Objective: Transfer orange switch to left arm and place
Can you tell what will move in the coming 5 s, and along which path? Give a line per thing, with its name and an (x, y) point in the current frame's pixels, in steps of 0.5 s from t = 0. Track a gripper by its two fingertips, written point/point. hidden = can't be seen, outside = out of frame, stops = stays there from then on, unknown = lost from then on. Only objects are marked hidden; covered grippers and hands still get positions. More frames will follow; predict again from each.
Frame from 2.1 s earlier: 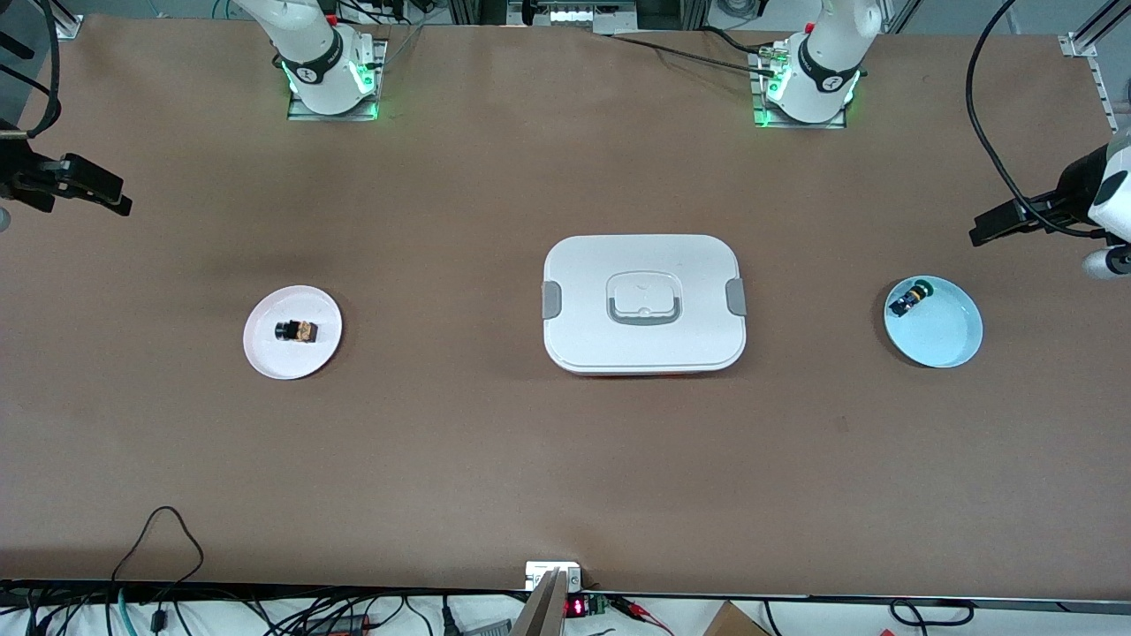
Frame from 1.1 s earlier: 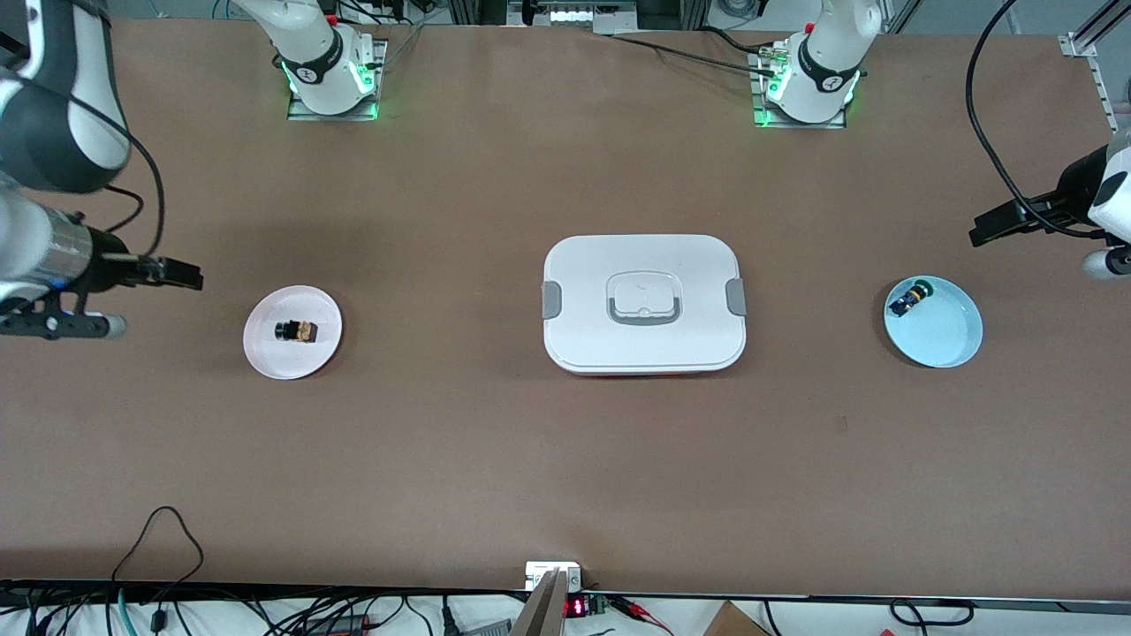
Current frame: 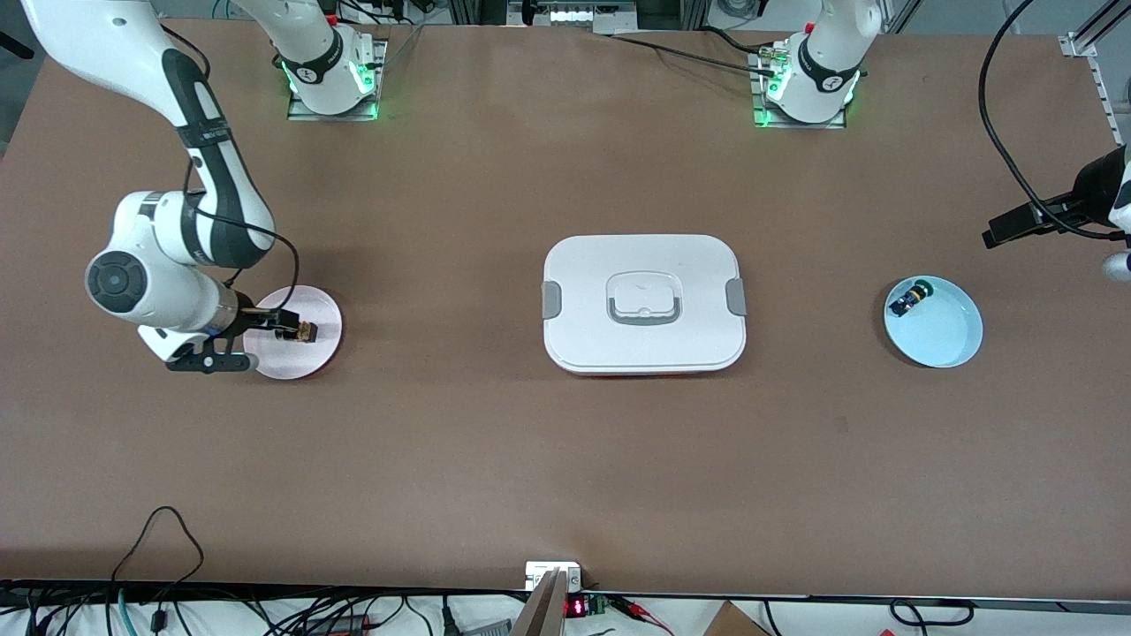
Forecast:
orange and black switch: (295, 330) (295, 330) (295, 330) (295, 330) (295, 330) (290, 327) (285, 302) (348, 266) (425, 243) (480, 238) (535, 232)
robot's left gripper: (988, 241)/(1054, 227) (987, 241)/(1054, 228) (987, 241)/(1053, 228) (981, 246)/(1046, 233) (982, 246)/(1047, 233) (982, 246)/(1047, 233) (982, 246)/(1047, 233) (982, 246)/(1047, 233) (968, 246)/(1027, 235) (895, 246)/(925, 241) (797, 247)/(804, 242)
robot's right gripper: (241, 325)/(289, 326) (265, 329)/(312, 328) (264, 330)/(311, 328) (269, 328)/(315, 327) (276, 327)/(312, 326) (273, 331)/(308, 327) (245, 311)/(287, 296) (327, 283)/(363, 251) (420, 269)/(438, 221) (489, 271)/(497, 217) (539, 265)/(544, 209)

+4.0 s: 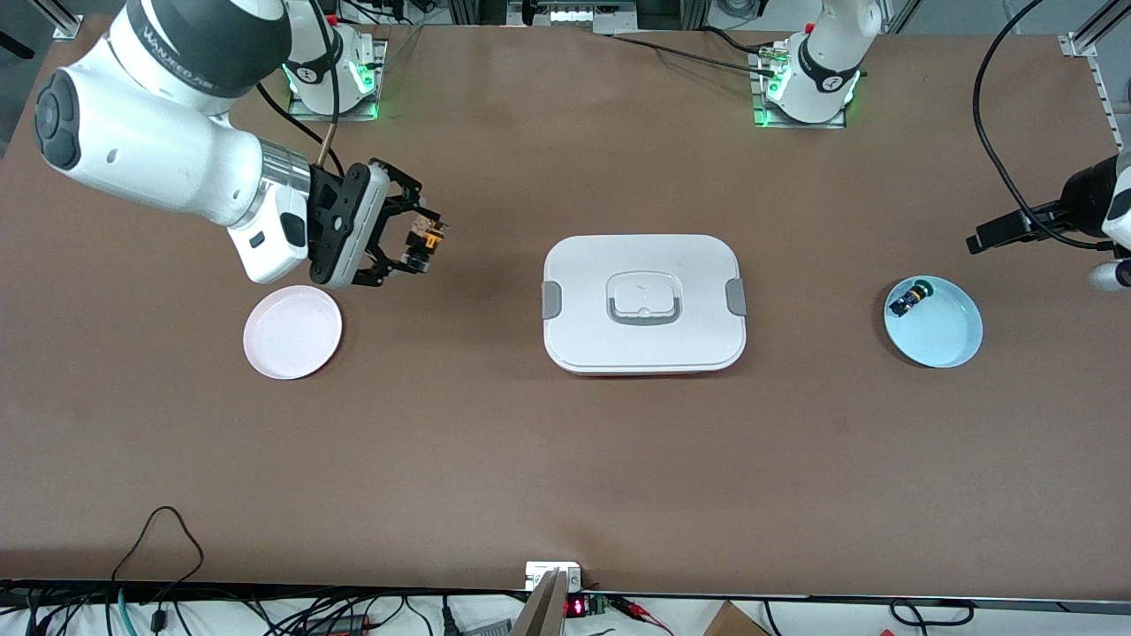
orange and black switch: (421, 244) (476, 238) (531, 232) (576, 227) (582, 225) (582, 227) (581, 231) (614, 239) (692, 251) (816, 252) (884, 278)
robot's left gripper: (971, 246)/(1032, 235) (903, 245)/(936, 240) (807, 247)/(815, 242) (667, 228)/(676, 222) (603, 228)/(604, 213) (576, 226)/(578, 211) (571, 226)/(573, 218) (588, 235)/(588, 226) (678, 246)/(682, 240) (798, 245)/(813, 241) (919, 268)/(945, 264)
robot's right gripper: (414, 268)/(434, 221) (485, 271)/(493, 218) (536, 265)/(540, 208) (587, 255)/(592, 197) (591, 253)/(596, 195) (593, 252)/(598, 195) (589, 257)/(594, 200) (584, 263)/(592, 189) (572, 249)/(580, 169) (516, 246)/(523, 170) (412, 262)/(414, 199)

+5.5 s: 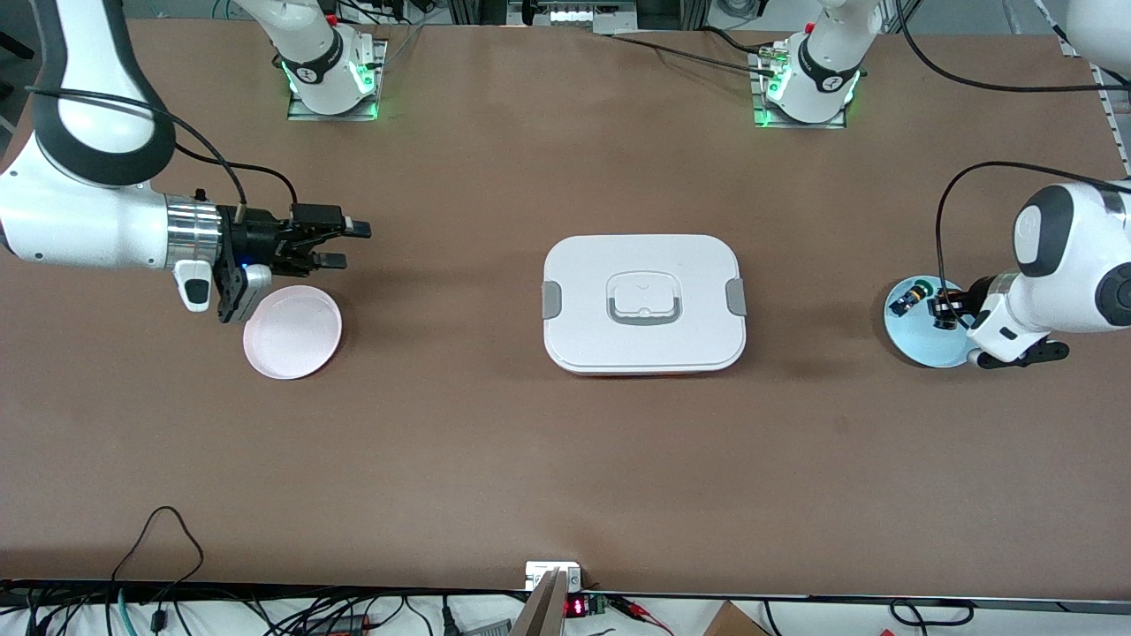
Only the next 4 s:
robot's left gripper: (934, 305)/(958, 301) (935, 311)/(958, 308) (932, 313)/(954, 311) (941, 320)/(964, 319) (947, 331)/(989, 330) (973, 340)/(1034, 340) (957, 293)/(1020, 295) (941, 264)/(1007, 265) (948, 256)/(1016, 255)
robot's right gripper: (343, 261)/(367, 233) (244, 252)/(290, 236) (117, 228)/(184, 221) (44, 240)/(120, 240) (67, 239)/(136, 244) (65, 224)/(134, 228) stops

